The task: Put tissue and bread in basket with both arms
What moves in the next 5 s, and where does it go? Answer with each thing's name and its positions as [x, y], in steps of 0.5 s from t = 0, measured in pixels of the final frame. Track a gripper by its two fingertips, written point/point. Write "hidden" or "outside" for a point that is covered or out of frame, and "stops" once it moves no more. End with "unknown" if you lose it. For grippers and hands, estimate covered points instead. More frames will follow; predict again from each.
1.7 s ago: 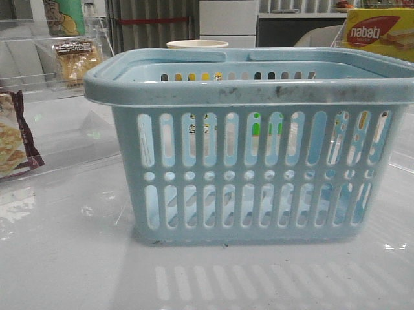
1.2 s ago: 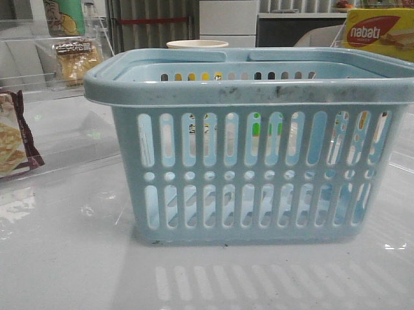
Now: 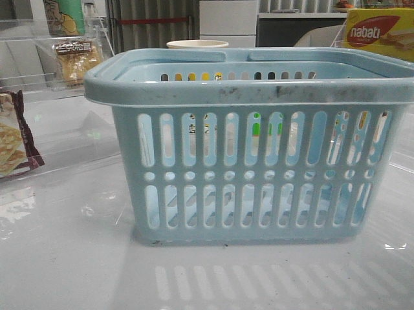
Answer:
black tissue pack: hidden hidden hidden hidden hidden hidden hidden hidden hidden [275, 110] [302, 198]
right gripper: outside outside outside outside outside outside outside outside outside [255, 62]/[290, 53] [251, 23]/[308, 16]

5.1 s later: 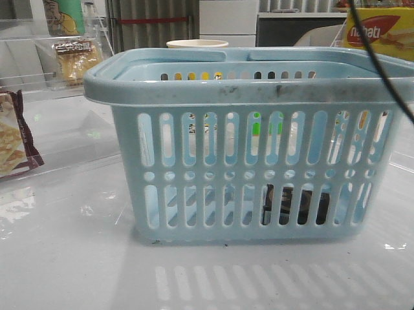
packaged bread: [76, 61] [76, 61] [76, 61] [76, 61] [76, 61] [76, 61] [78, 60] [78, 56] [64, 28] [76, 5] [160, 30]
left gripper: outside outside outside outside [39, 21]/[6, 1] [61, 43]/[19, 32] [77, 62]/[40, 59] [69, 60]/[55, 58] outside outside outside

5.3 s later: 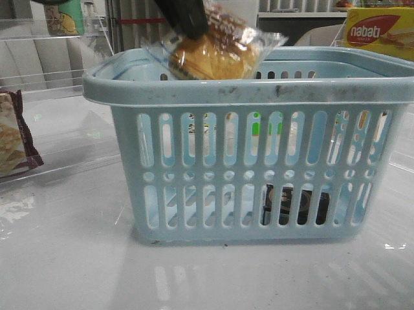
packaged bread: [216, 52] [202, 116] [204, 161] stops
left gripper: [197, 37]/[184, 34] [193, 101]/[183, 97] [207, 102]/[178, 90] [211, 84]/[172, 67] outside outside outside outside outside outside outside

